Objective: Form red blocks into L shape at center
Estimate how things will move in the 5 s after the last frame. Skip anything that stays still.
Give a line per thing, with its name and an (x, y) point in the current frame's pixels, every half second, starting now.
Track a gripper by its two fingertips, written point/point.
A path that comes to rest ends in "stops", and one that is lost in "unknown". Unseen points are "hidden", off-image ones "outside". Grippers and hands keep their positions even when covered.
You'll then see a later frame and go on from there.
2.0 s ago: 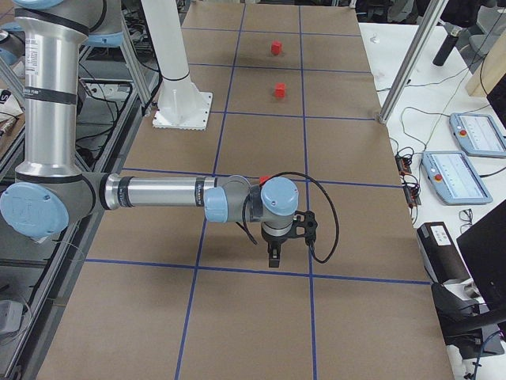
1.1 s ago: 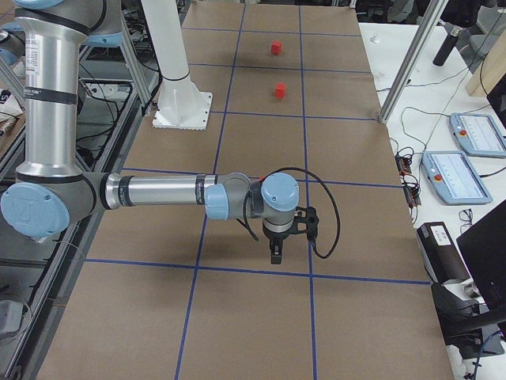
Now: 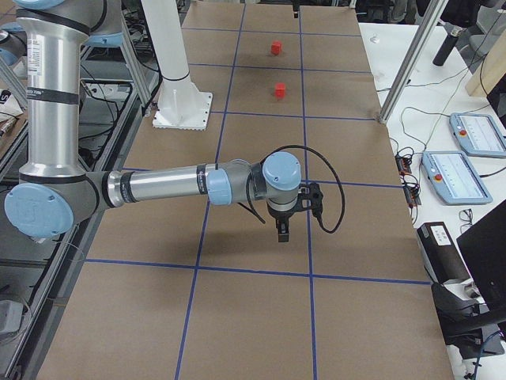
red block: (280, 90) (280, 90) (280, 90) (280, 90) (280, 90) (280, 90) (281, 90) (285, 89) (291, 92) (300, 101) (301, 107)
robot's left gripper: (296, 11)/(295, 18) (291, 42)/(292, 49) (280, 66)/(281, 76) (278, 76)/(278, 87) (278, 80)/(279, 90) (278, 82)/(279, 92) (278, 86)/(279, 96) (280, 87)/(281, 93) (290, 88)/(291, 95) (298, 99)/(299, 106) (299, 104)/(300, 111)

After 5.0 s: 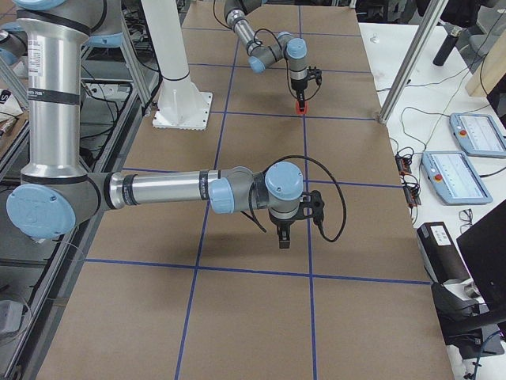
robot's left gripper: (299, 104)/(300, 111) (299, 105)/(299, 112) (297, 107)/(298, 114) (296, 108)/(297, 115) (297, 104)/(298, 115) (310, 87)/(313, 97) (313, 73)/(315, 82) stops
robot's right gripper: (281, 214)/(283, 241) (282, 213)/(284, 241) (283, 214)/(285, 241) (283, 214)/(286, 241) (286, 211)/(289, 238) (292, 186)/(295, 210) (282, 162)/(283, 182) (272, 165)/(273, 183) (269, 172)/(270, 189) (266, 176)/(267, 193) (265, 177)/(266, 187)

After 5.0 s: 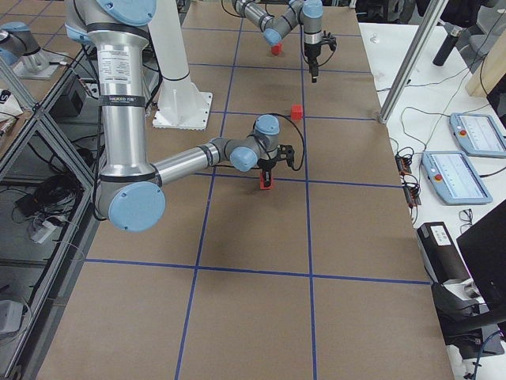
red block: (266, 181) (268, 151) (271, 120) (276, 112) (281, 110) (282, 110) stops
robot's left gripper: (310, 73)/(313, 83) (310, 72)/(312, 81) (312, 58)/(312, 67) (313, 50)/(313, 59) stops
robot's right gripper: (265, 176)/(266, 185) (270, 154)/(272, 164) (271, 117)/(273, 125) (275, 101)/(277, 108) (281, 105)/(282, 112) (282, 106)/(282, 113) stops

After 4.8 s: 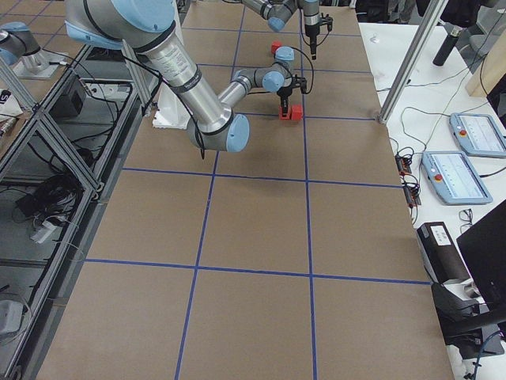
robot's left gripper: (313, 50)/(313, 59) (313, 51)/(312, 59) (313, 51)/(312, 60) (313, 51)/(312, 60) (313, 50)/(312, 59) (309, 49)/(308, 57) (292, 38)/(290, 46) (280, 33)/(277, 41) (279, 34)/(275, 41) (279, 35)/(275, 43) (278, 38)/(275, 46)
robot's right gripper: (283, 109)/(284, 116) (284, 109)/(284, 116) (285, 109)/(285, 116) (285, 110)/(286, 117) (287, 106)/(288, 116) (296, 91)/(297, 104) (305, 98)/(305, 112) (306, 112)/(305, 128) (304, 121)/(304, 137) stops

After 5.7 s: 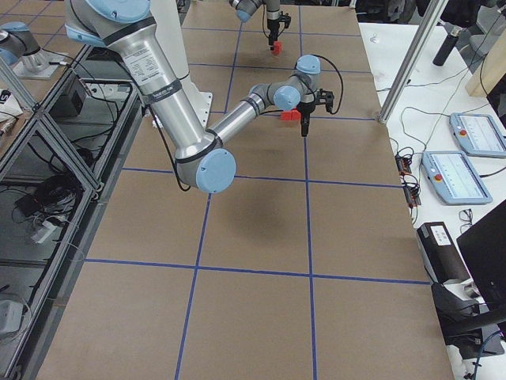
red block: (276, 48) (276, 48) (277, 48) (285, 46) (294, 46) (298, 52) (296, 66) hidden hidden hidden hidden
robot's left gripper: (274, 42)/(271, 50) (274, 43)/(270, 50) (274, 46)/(272, 50) (282, 43)/(280, 47) (292, 44)/(290, 49) (297, 53)/(297, 58) (293, 69)/(298, 73) (292, 81)/(300, 83) (293, 87)/(302, 88) (288, 90)/(297, 92) (289, 92)/(299, 94)

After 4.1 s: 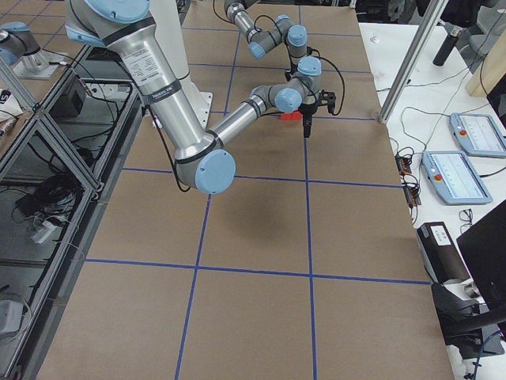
robot's left gripper: (292, 87)/(302, 89) (287, 91)/(297, 93) (290, 92)/(299, 94) (292, 96)/(301, 97) (293, 102)/(303, 103) (289, 106)/(299, 107) stops

